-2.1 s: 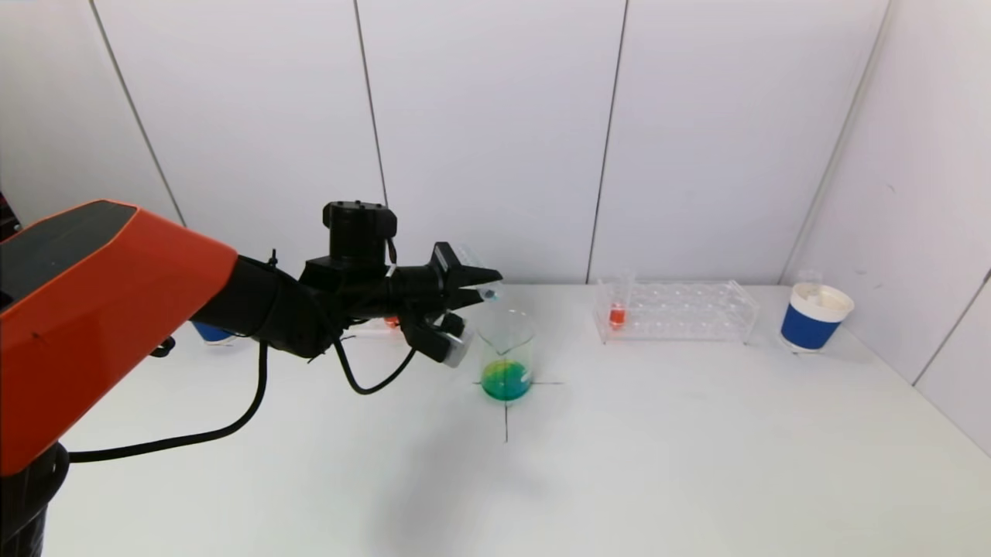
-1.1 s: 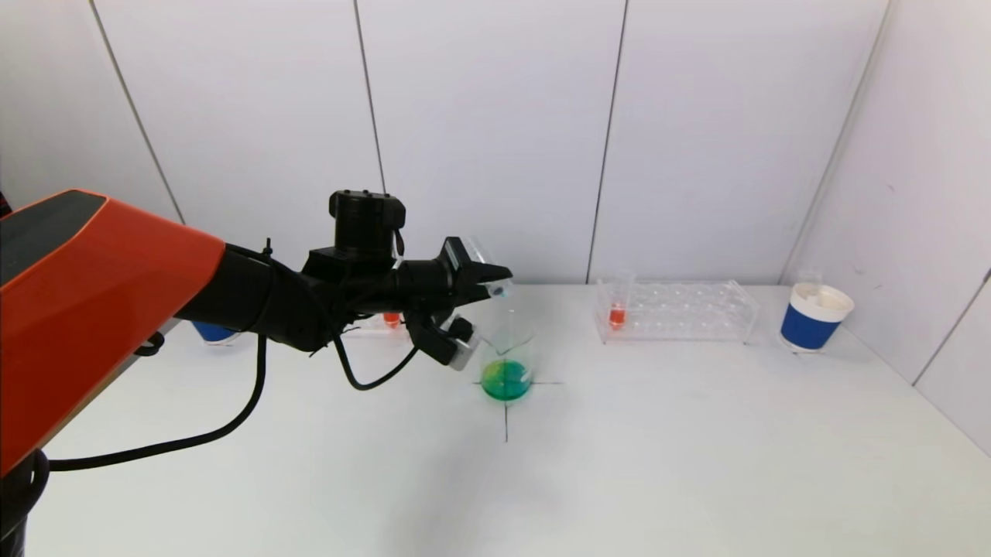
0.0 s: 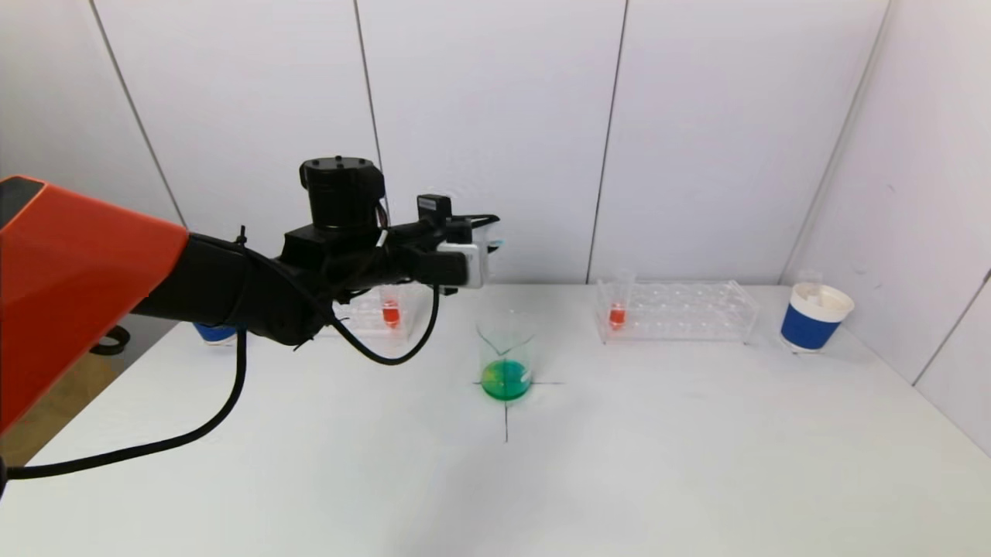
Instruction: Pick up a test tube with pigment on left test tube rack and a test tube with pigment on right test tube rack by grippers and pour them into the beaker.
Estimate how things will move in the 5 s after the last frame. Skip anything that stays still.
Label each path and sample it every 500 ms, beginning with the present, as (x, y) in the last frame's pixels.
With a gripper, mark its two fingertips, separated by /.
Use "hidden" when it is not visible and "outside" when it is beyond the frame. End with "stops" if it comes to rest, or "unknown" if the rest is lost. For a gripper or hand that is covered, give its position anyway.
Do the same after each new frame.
clear test tube with blue pigment residue: (480, 240) (440, 201) (392, 145) (284, 123) (192, 138) (172, 189) (176, 220) (179, 250) (198, 278) (210, 296) (211, 297)
robot's left gripper: (494, 213)/(496, 230) (463, 163)/(472, 179) (394, 104)/(409, 113) (278, 72)/(296, 77) (173, 92)/(192, 93) (161, 149)/(179, 148) (168, 188)/(185, 187) (166, 214)/(183, 212) (178, 236)/(194, 235) (184, 252)/(200, 250) (185, 252)/(201, 251)

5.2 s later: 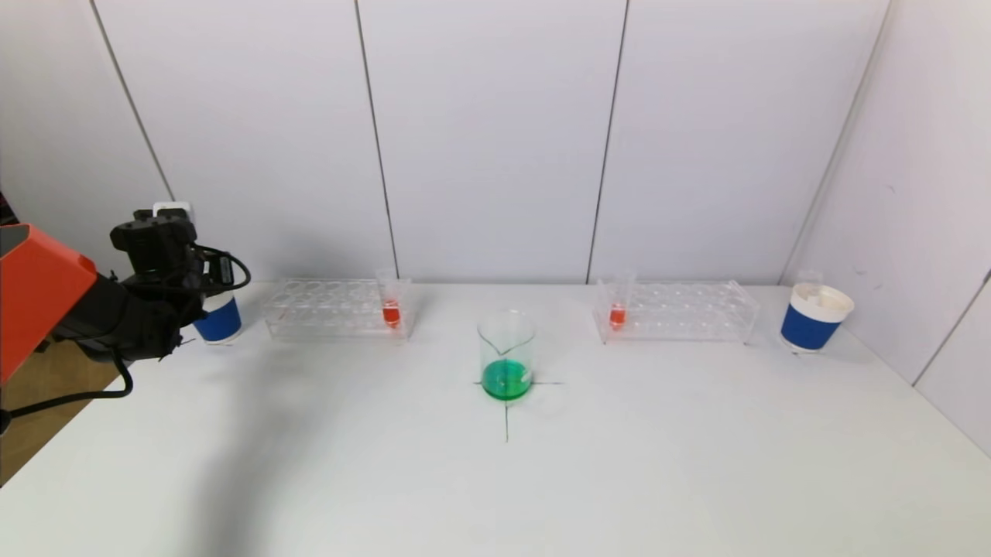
robot's left gripper: (185, 252)/(201, 251) (186, 252)/(202, 250) (169, 255)/(218, 250) (160, 253)/(229, 245) (163, 213)/(238, 208) (102, 198)/(202, 194) outside/(64, 268) outside outside outside outside

